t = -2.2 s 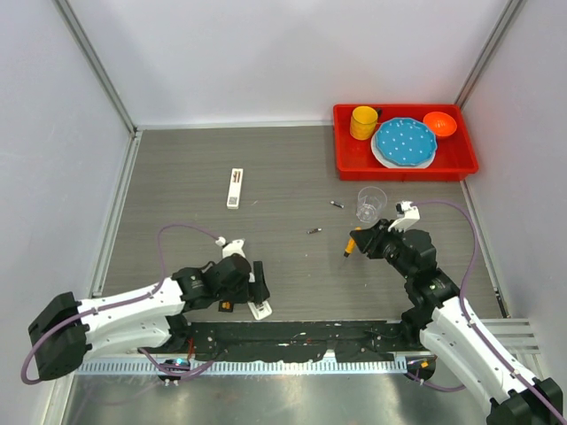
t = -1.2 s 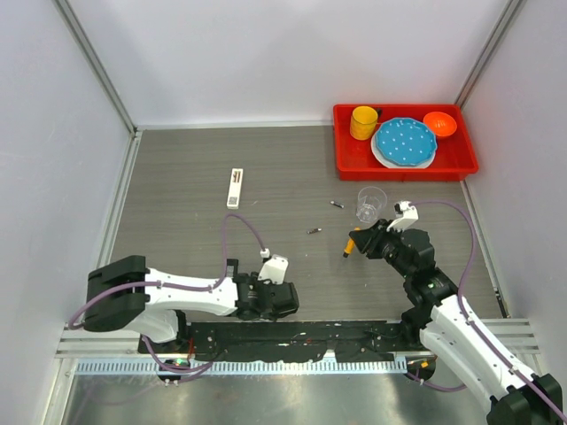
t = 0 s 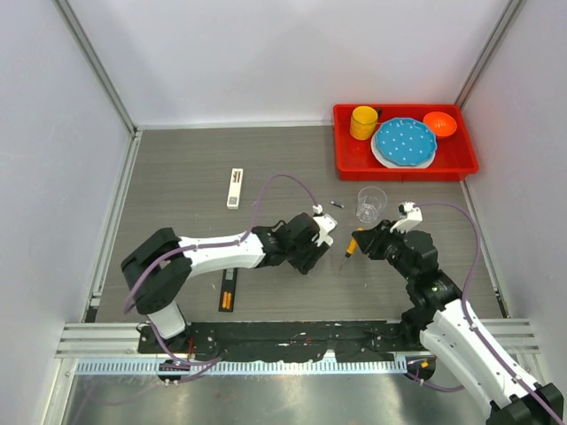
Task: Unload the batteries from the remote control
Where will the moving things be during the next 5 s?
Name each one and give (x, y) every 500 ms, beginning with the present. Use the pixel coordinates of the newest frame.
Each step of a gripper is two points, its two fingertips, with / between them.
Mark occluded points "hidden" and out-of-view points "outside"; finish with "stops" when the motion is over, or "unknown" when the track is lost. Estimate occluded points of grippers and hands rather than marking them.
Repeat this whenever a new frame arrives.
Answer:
white remote control: hidden hidden (327, 259) (328, 257) (331, 257) (331, 257) (332, 257) (334, 256) (338, 253) stops
orange-handled screwdriver: (352, 246) (352, 247) (352, 247) (351, 242) (350, 238) (349, 238) (348, 237) (346, 235) (347, 234) stops
robot's left gripper: (302, 253)/(312, 264) (321, 254)/(330, 266) (316, 254)/(328, 273) (298, 258)/(313, 279) (305, 259)/(319, 276) (312, 258)/(321, 270) (310, 256)/(323, 275) (311, 259)/(319, 270) (317, 256)/(326, 266) (313, 255)/(327, 272) (315, 258)/(323, 268)
robot's right gripper: (355, 234)/(359, 234) (355, 233)/(359, 234) (354, 234)/(358, 235) (353, 229)/(357, 230) (352, 226)/(356, 227) (351, 227)/(355, 228) (352, 225)/(356, 226) (351, 221)/(355, 222) stops

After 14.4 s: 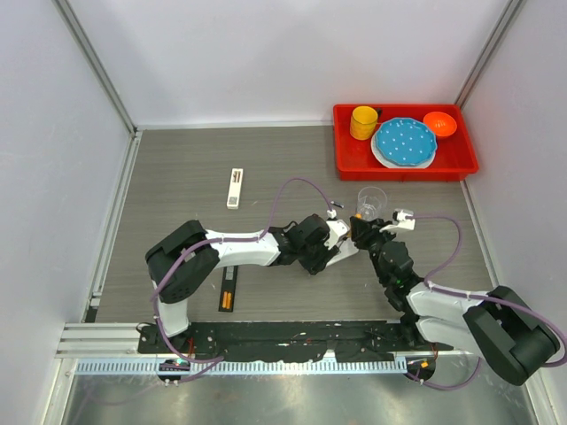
orange-handled screwdriver: (350, 232) (345, 237) (341, 241) (350, 238) (353, 241) (350, 236) (346, 230) (342, 227) stops
small dark battery: hidden hidden (284, 267) (271, 267) stops
robot's left gripper: (315, 258)/(323, 268) (315, 258)/(323, 268) (315, 258)/(323, 268) (305, 247)/(322, 265) (306, 238)/(317, 247) (309, 242)/(318, 249) (314, 251)/(319, 256) (316, 254)/(321, 259) (317, 255)/(322, 259) stops
robot's right gripper: (352, 218)/(356, 219) (342, 221)/(346, 221) (344, 226)/(347, 226) (352, 224)/(356, 224) (355, 225)/(360, 226) (354, 221)/(359, 222) (350, 215)/(354, 216) (347, 210)/(351, 212) (347, 210)/(351, 212) (348, 211)/(352, 213) (341, 214)/(346, 215)

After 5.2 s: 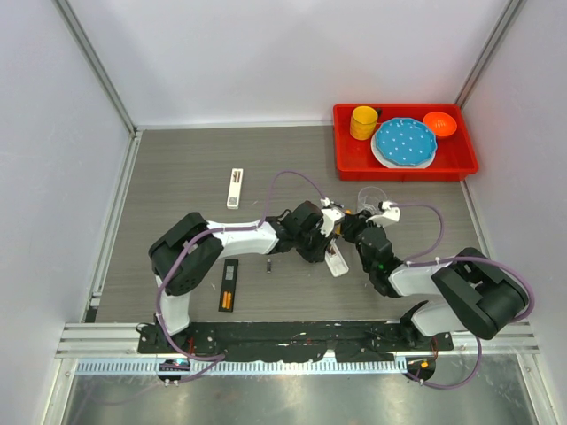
white remote control: (334, 256) (334, 255) (335, 255) (335, 254) (334, 254) (332, 253) (331, 253) hidden hidden hidden (329, 244)
orange-handled screwdriver: (338, 228) (337, 229) (336, 229) (335, 229) (335, 228) (335, 227) (336, 226) (331, 226) (326, 225) (329, 215) (332, 205)
robot's left gripper: (321, 257)/(324, 260) (321, 257)/(324, 260) (321, 257)/(324, 260) (313, 256)/(317, 260) (306, 254)/(311, 259) stops
robot's right gripper: (343, 214)/(347, 216) (346, 218)/(349, 220) (344, 217)/(348, 219) (341, 215)/(344, 217) (347, 208)/(351, 210) (339, 209)/(344, 211) (343, 210)/(348, 212) (339, 208)/(344, 210) (340, 209)/(345, 212) (340, 201)/(345, 203) (338, 186)/(342, 188)

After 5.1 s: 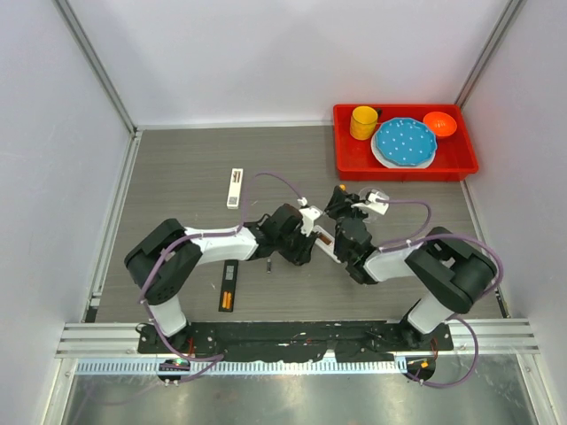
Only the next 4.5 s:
orange-handled screwdriver: (332, 204) (337, 212) (330, 221) (320, 222) (311, 226) (307, 228) (317, 226) (328, 222) (331, 220) (334, 218)
robot's left gripper: (301, 252)/(309, 259) (304, 234)/(318, 247) (330, 227)/(337, 234) (324, 229)/(326, 230) (310, 235)/(312, 237) (311, 236)/(313, 238) (304, 231)/(315, 243) (299, 229)/(314, 241) (309, 240)/(313, 242) (310, 243)/(313, 244)
robot's right gripper: (339, 187)/(343, 189) (341, 194)/(345, 195) (329, 206)/(333, 206) (321, 207)/(338, 207) (312, 206)/(324, 204) (307, 219)/(309, 218) (314, 217)/(317, 217) (339, 211)/(343, 211) (344, 205)/(349, 206) (338, 207)/(343, 208)

